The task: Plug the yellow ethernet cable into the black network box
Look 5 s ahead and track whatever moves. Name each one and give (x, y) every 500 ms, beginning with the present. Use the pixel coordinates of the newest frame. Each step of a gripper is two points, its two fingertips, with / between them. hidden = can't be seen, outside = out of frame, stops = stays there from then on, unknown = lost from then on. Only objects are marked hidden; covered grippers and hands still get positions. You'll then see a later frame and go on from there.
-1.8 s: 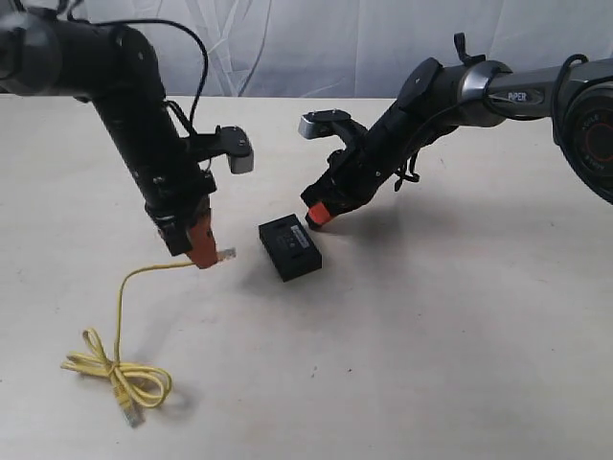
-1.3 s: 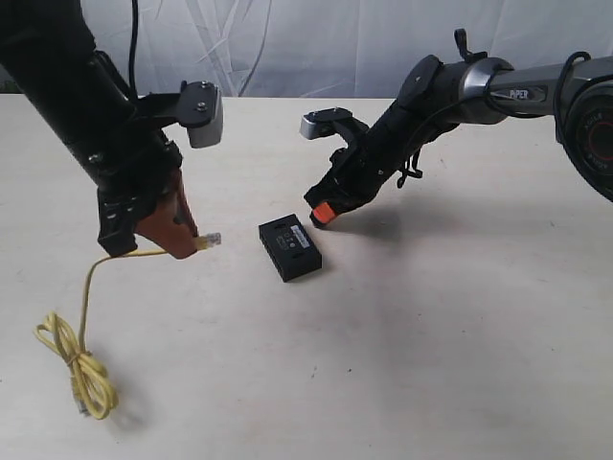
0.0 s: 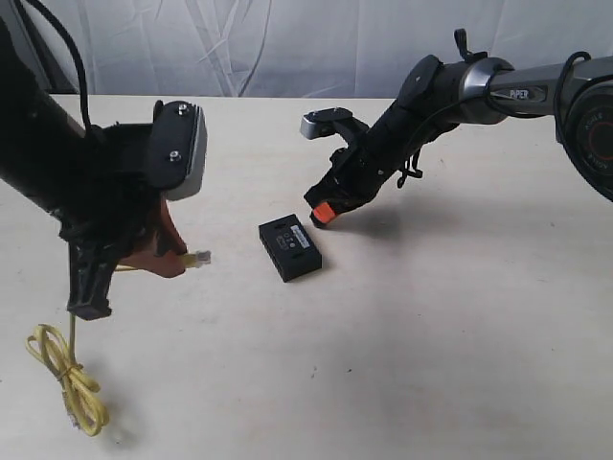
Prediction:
yellow ethernet cable: (77, 360) (106, 351) (136, 341) (148, 338) (149, 338) (149, 338) (150, 338) (150, 337) (152, 337) (153, 337) (158, 333)
black network box: (290, 247) (290, 247) (290, 247) (291, 247) (291, 247) (292, 246) (294, 246) (296, 245) (298, 244) (300, 243) (303, 240)
robot's left gripper: (180, 261)/(178, 275) (226, 261)/(229, 269) (236, 266)/(239, 273) (244, 265)/(247, 272) (250, 265)/(253, 272) (252, 267)/(256, 274) (254, 263)/(258, 269) (255, 263)/(259, 269) (257, 262)/(261, 268) (260, 265)/(265, 271) (266, 260)/(270, 266)

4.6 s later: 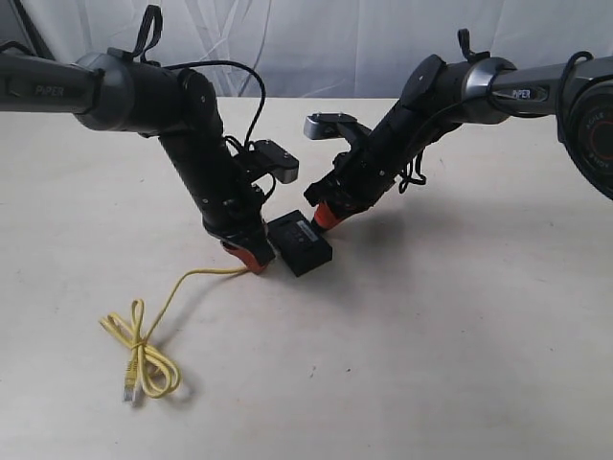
yellow ethernet cable: (153, 337) (159, 333) (162, 332) (162, 330) (164, 328) (166, 326) (173, 315) (173, 316) (177, 312) stops
black network box: (300, 243) (304, 239) (305, 237) (305, 237) (301, 235) stops
robot's left gripper: (260, 268)/(265, 274) (266, 258)/(271, 264) (270, 259)/(275, 264) (270, 257)/(275, 262) (269, 255)/(274, 261) (268, 250)/(273, 256) (270, 242)/(274, 248) (265, 234)/(282, 259) (233, 208)/(249, 229) (129, 188)/(130, 188) (86, 166)/(87, 167)
robot's right gripper: (311, 230)/(311, 230) (311, 230)/(311, 230) (312, 229)/(312, 229) (312, 229)/(312, 229) (304, 228)/(304, 228) (307, 232)/(307, 232) (321, 240)/(321, 240) (333, 237)/(333, 237) (404, 183)/(404, 183) (488, 154)/(488, 154) (566, 153)/(566, 153)

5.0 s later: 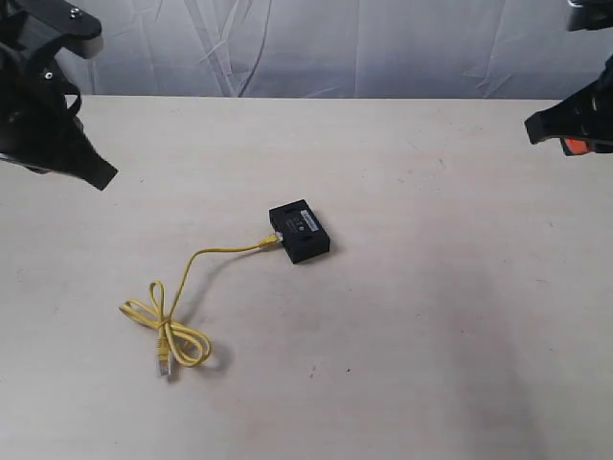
robot's left gripper: (86, 166)/(87, 167) (48, 152)/(49, 152) outside outside outside outside outside outside stops
robot's right gripper: (566, 153)/(566, 153) outside outside outside outside outside outside outside outside outside outside

